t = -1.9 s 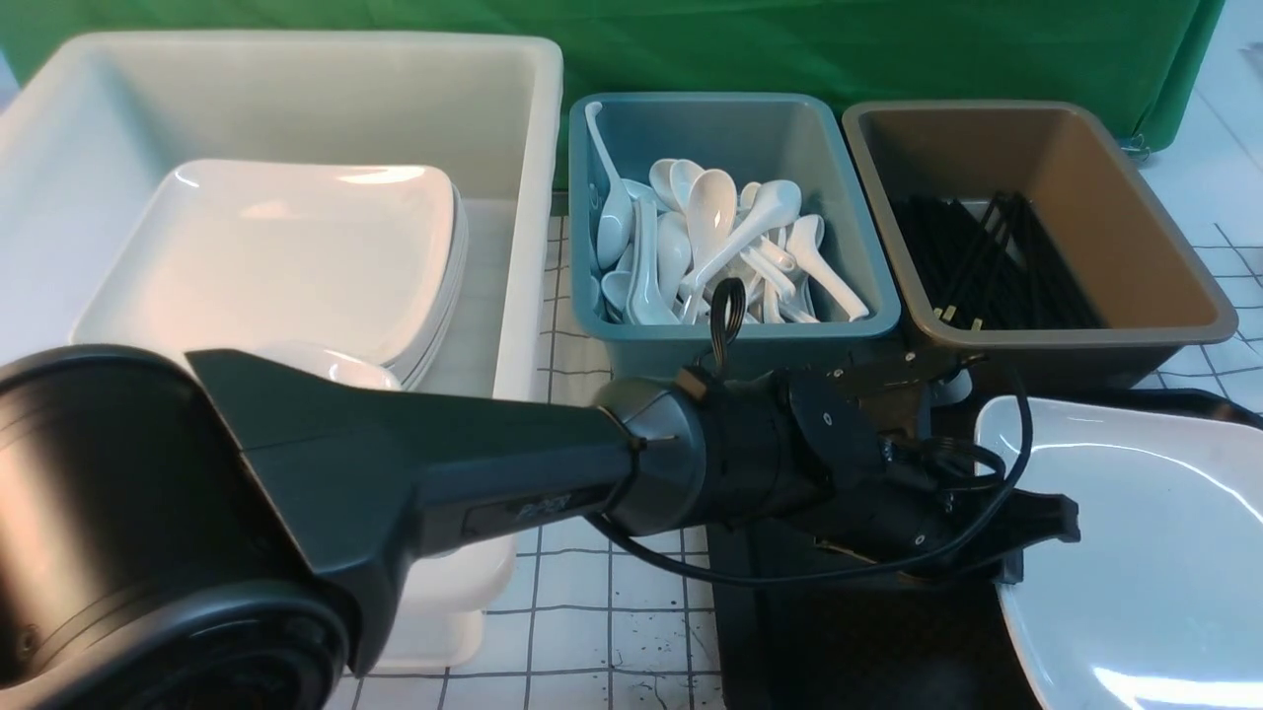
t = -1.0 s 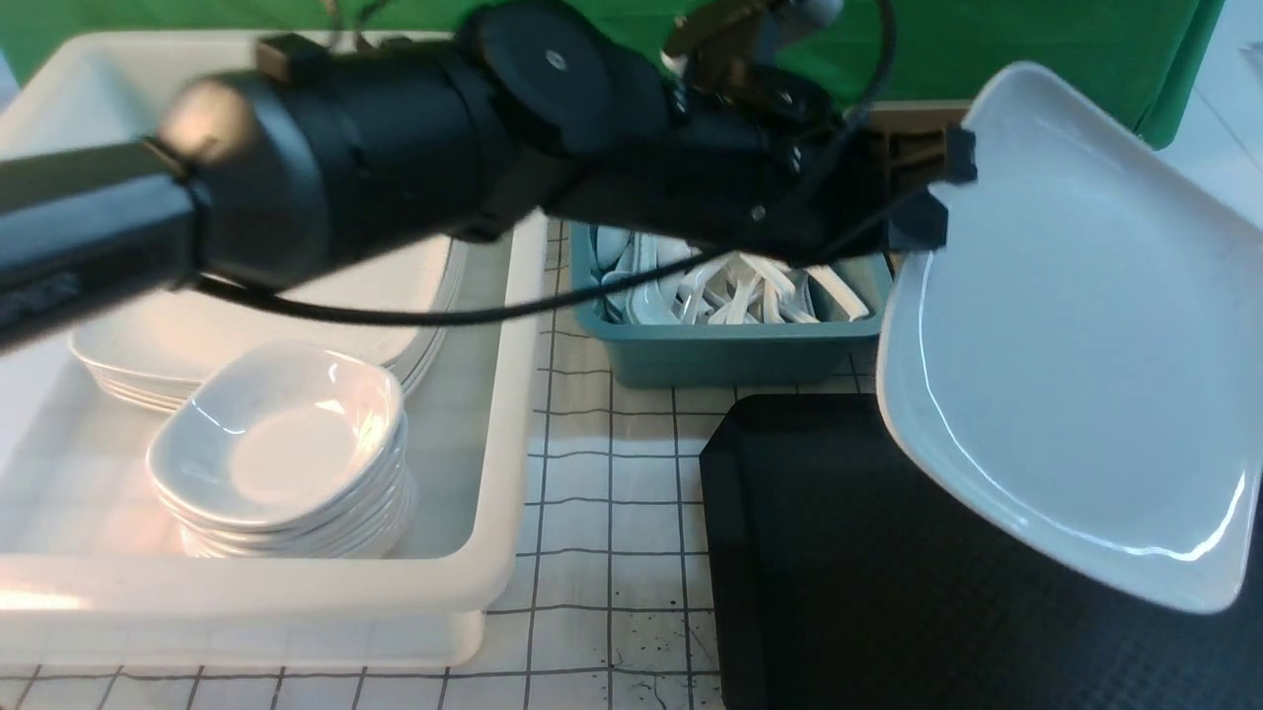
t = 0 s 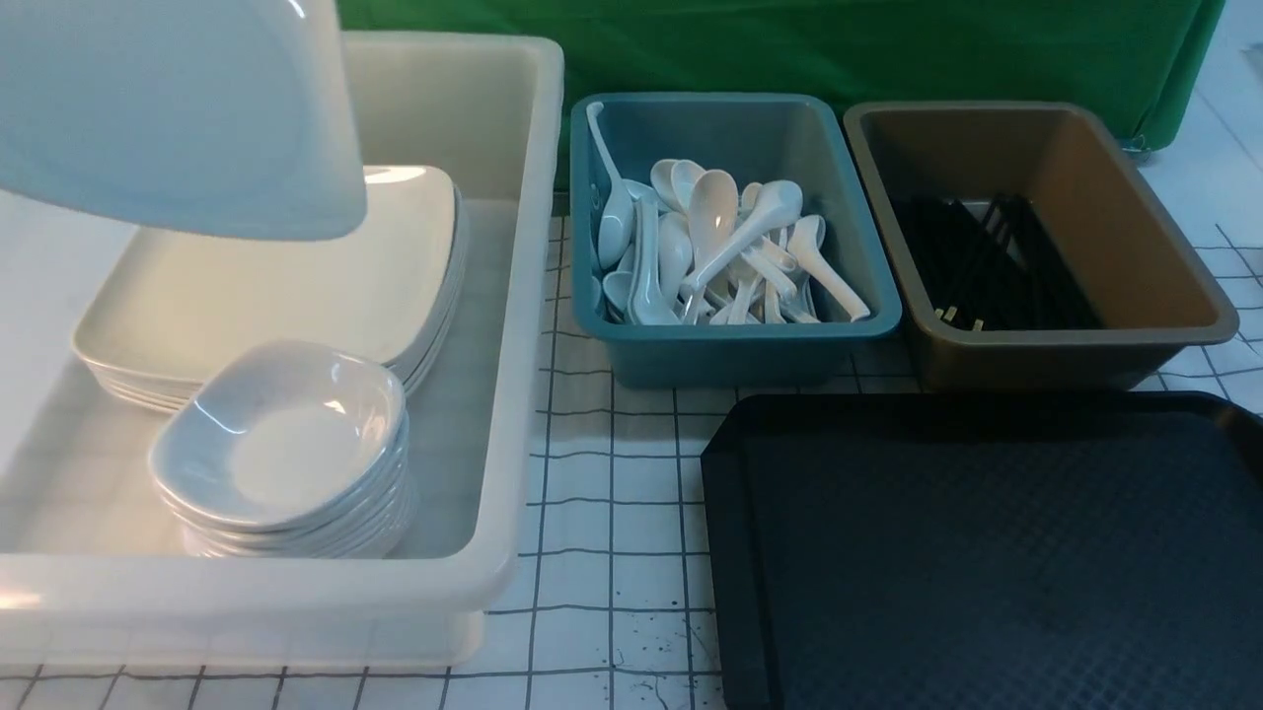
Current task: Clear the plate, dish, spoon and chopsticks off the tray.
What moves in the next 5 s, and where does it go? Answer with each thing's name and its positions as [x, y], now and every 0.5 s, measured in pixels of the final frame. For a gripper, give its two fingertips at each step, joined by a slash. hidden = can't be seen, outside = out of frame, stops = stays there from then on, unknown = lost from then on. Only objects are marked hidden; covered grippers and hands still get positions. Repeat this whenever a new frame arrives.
white square plate: [142, 63] [172, 185] [246, 195] [274, 237] [284, 256] [287, 258] [278, 254] [271, 256] [267, 261] stops
robot's left gripper: outside outside [56, 154]/[59, 150] [85, 202]/[88, 200] [104, 261]/[110, 258] [76, 302]/[129, 276] [157, 336]/[159, 335] [179, 347]/[179, 347] [103, 312]/[103, 312] [44, 155]/[45, 155] [222, 126]/[223, 126]

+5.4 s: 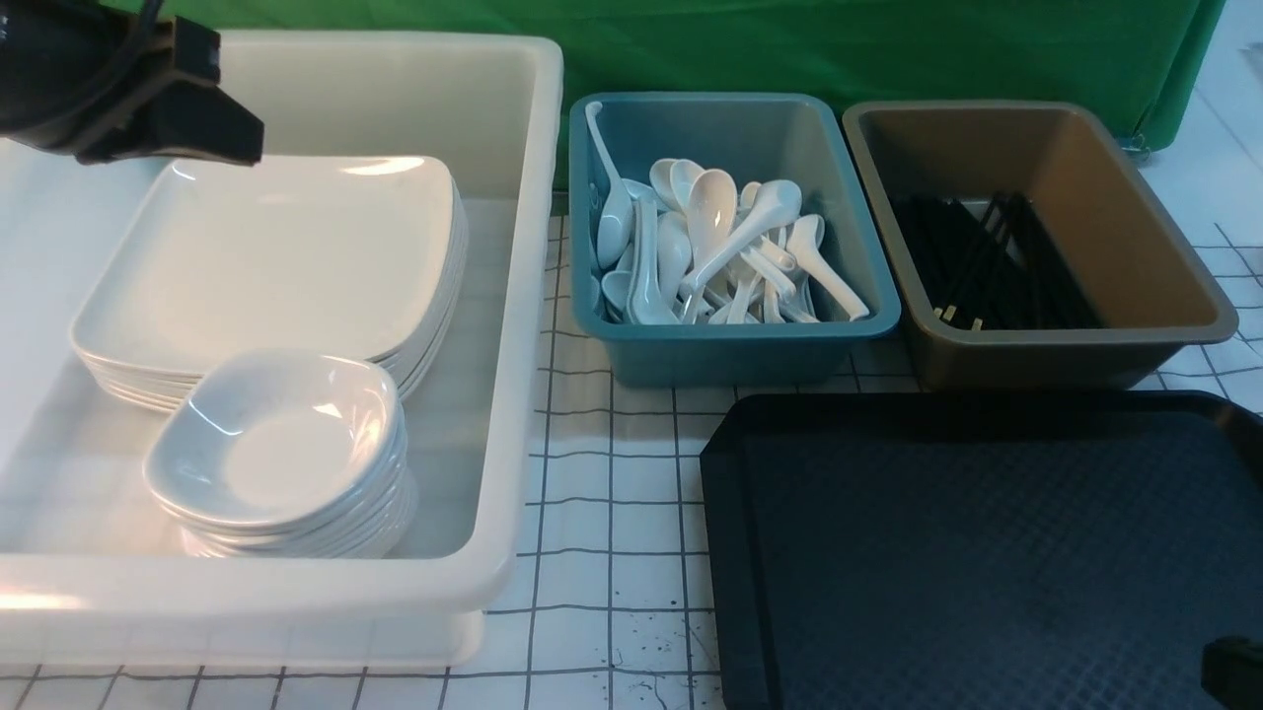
robot's left gripper: [254, 137]/[255, 137] [255, 139]/[256, 139] [252, 130]/[252, 130] [263, 135]/[264, 135] [378, 213]/[378, 213] [452, 245]/[452, 245] [451, 245]/[452, 245] [445, 247]/[446, 247] [337, 307]/[337, 307] [185, 512]/[185, 512] [11, 413]/[12, 413]
robot's right gripper: [1226, 647]/[1232, 646] [1223, 644]/[1231, 642] [1221, 648]/[1235, 645] outside outside outside stops

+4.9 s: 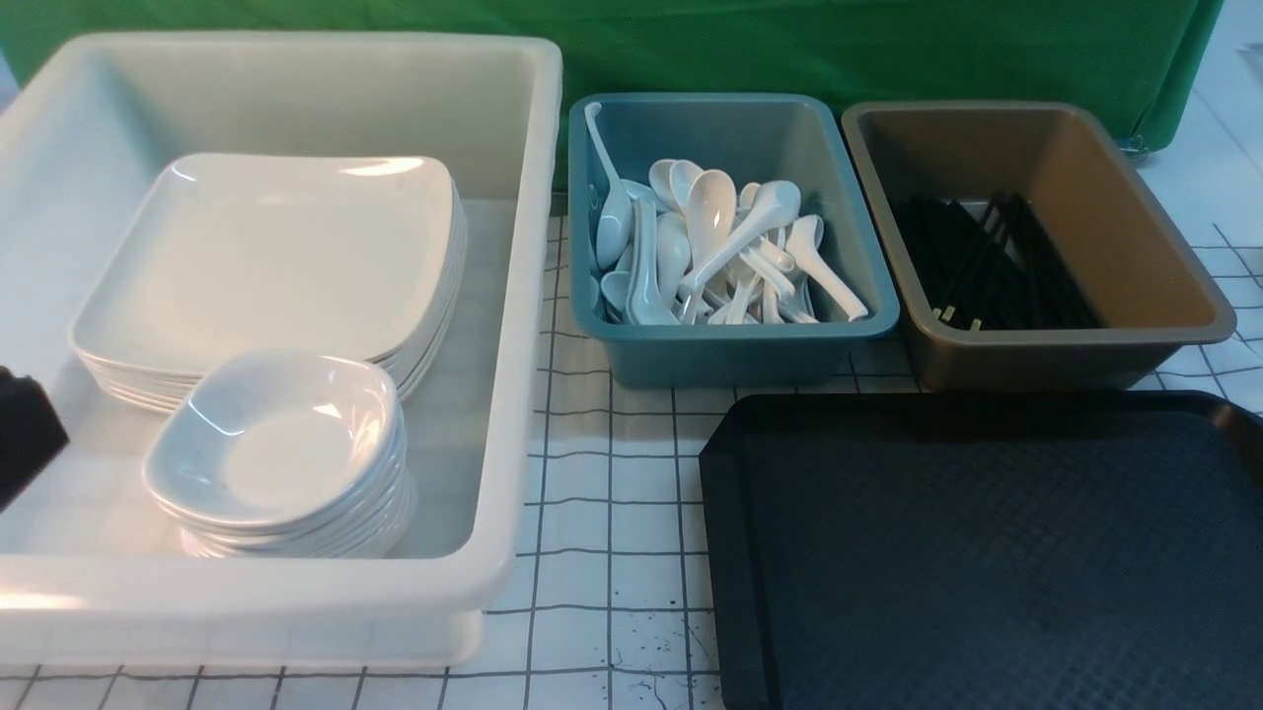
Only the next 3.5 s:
robot's left gripper: [23, 406]/[24, 406] outside outside [12, 616]/[13, 616] [9, 627]/[11, 627] stops

